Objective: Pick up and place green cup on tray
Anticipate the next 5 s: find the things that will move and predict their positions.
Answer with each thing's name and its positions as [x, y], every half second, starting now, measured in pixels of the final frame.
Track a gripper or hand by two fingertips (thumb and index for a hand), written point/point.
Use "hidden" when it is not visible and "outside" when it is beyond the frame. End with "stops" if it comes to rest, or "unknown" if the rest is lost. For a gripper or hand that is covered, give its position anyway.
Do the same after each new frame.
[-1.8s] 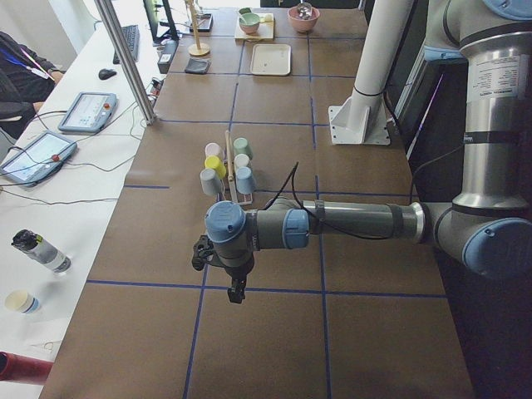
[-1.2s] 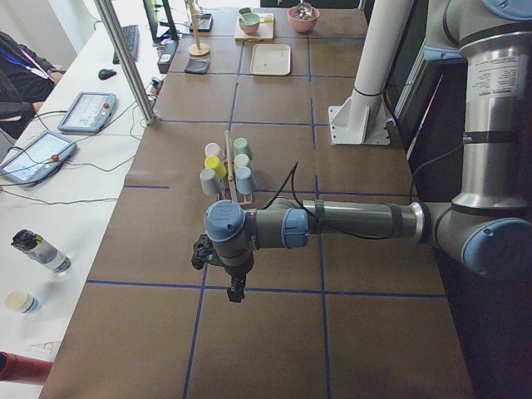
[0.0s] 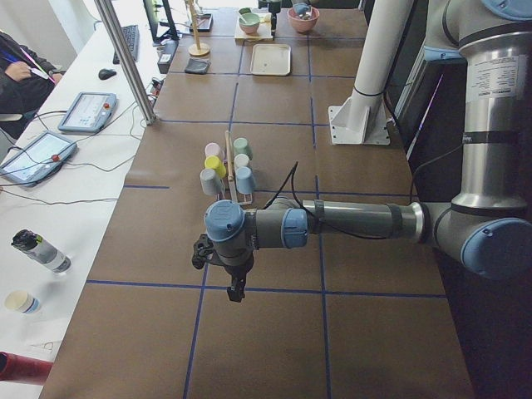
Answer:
cream tray: [271, 59] [271, 59] [271, 59] [272, 61] [272, 62] [268, 64] [261, 71] [264, 91] [266, 112] [267, 120] [268, 122]
hand on the left: [27, 67]/[31, 72] outside outside outside outside outside outside outside [22, 56]/[26, 62] stops
hand on the right: [52, 76]/[56, 80] [52, 76]/[55, 80] [52, 76]/[55, 81] [52, 76]/[55, 81] [52, 76]/[55, 81] [52, 76]/[55, 81] [49, 75]/[53, 81] [36, 73]/[39, 81] [23, 71]/[25, 81] stops
robot's right gripper: [272, 39]/[272, 34] [274, 45]/[273, 40] [274, 48]/[274, 44] [273, 49]/[273, 47] [273, 48]/[273, 48] [268, 46]/[268, 46] [261, 53]/[261, 53] [261, 77]/[261, 76] [268, 94]/[268, 94] [271, 99]/[271, 98] [271, 100]/[272, 98]

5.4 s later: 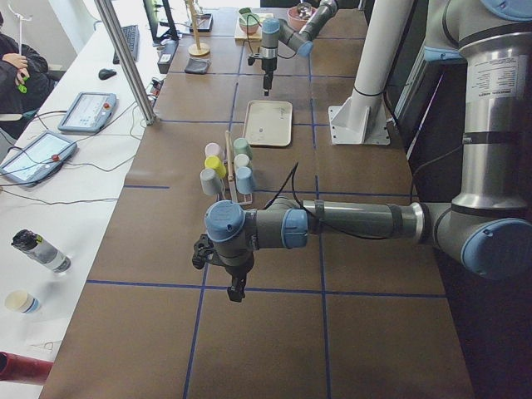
robot's left gripper: [242, 295]/[249, 265] [241, 294]/[249, 265] [241, 294]/[249, 264] [241, 294]/[249, 264] [241, 294]/[249, 264] [237, 292]/[246, 263] [211, 274]/[226, 247] [198, 255]/[215, 231] [187, 188]/[210, 173] [192, 142]/[216, 136] [203, 121]/[227, 128]
robot's right gripper: [265, 94]/[268, 88] [251, 71]/[253, 63] [256, 39]/[254, 31] [268, 13]/[265, 6] [280, 3]/outside stops

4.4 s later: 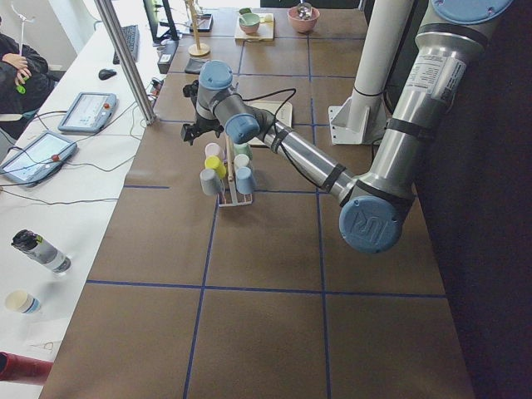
robot's left gripper: [192, 145]/[216, 138] [201, 123]/[226, 128] [213, 112]/[234, 127] [220, 111]/[235, 128] [230, 116]/[242, 132] [235, 125]/[247, 140] [238, 134]/[249, 148] [237, 139]/[249, 153] [238, 145]/[250, 159] [237, 150]/[249, 164] [236, 150]/[248, 164]

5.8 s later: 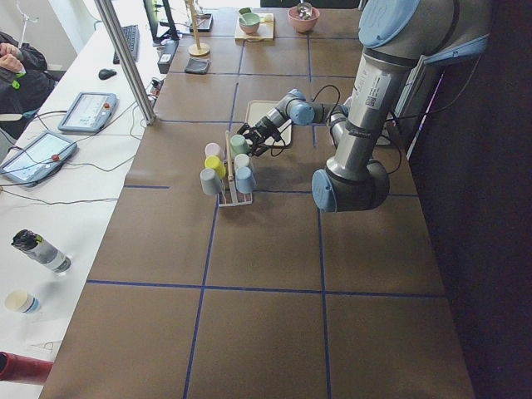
green cup: [240, 145] [242, 134] [243, 123] [246, 111] [251, 101] [256, 90] [260, 83] [256, 96] [257, 106] [261, 114] [263, 115]
robot's left gripper: [234, 148]/[243, 159] [232, 138]/[241, 149] [234, 125]/[244, 138] [239, 110]/[250, 124] [247, 99]/[261, 110] [250, 84]/[264, 86] [246, 79]/[258, 73] [242, 95]/[253, 87] [248, 106]/[257, 98] [251, 114]/[261, 107] [254, 117]/[264, 110]

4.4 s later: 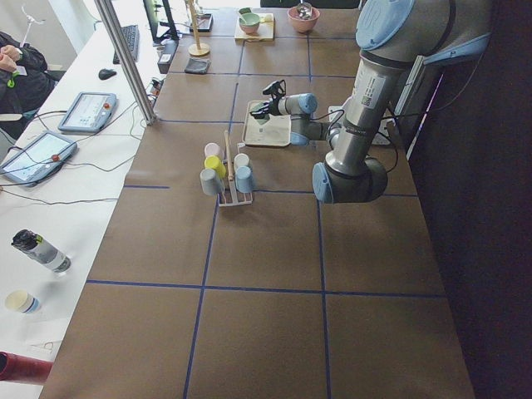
hand on the right: [13, 48]/[19, 55] [13, 48]/[19, 55] [13, 48]/[19, 55] [14, 44]/[17, 47] [15, 39]/[13, 37] [15, 37]/[12, 34] [13, 43]/[15, 47] [12, 46]/[17, 53] stops
robot's left gripper: [251, 114]/[261, 106] [254, 117]/[264, 110] [255, 116]/[265, 108] [255, 117]/[266, 108] [255, 113]/[266, 104] [256, 96]/[269, 89] [248, 96]/[263, 92] [237, 92]/[257, 97] [220, 112]/[243, 118] [193, 160]/[218, 155] [205, 235]/[225, 216]

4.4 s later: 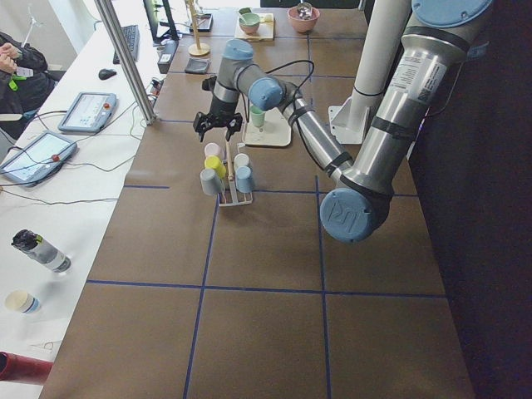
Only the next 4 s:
robot's left gripper: [196, 153]/[220, 150] [202, 228]/[222, 210] [241, 286]/[251, 260] [253, 297]/[258, 267] stops

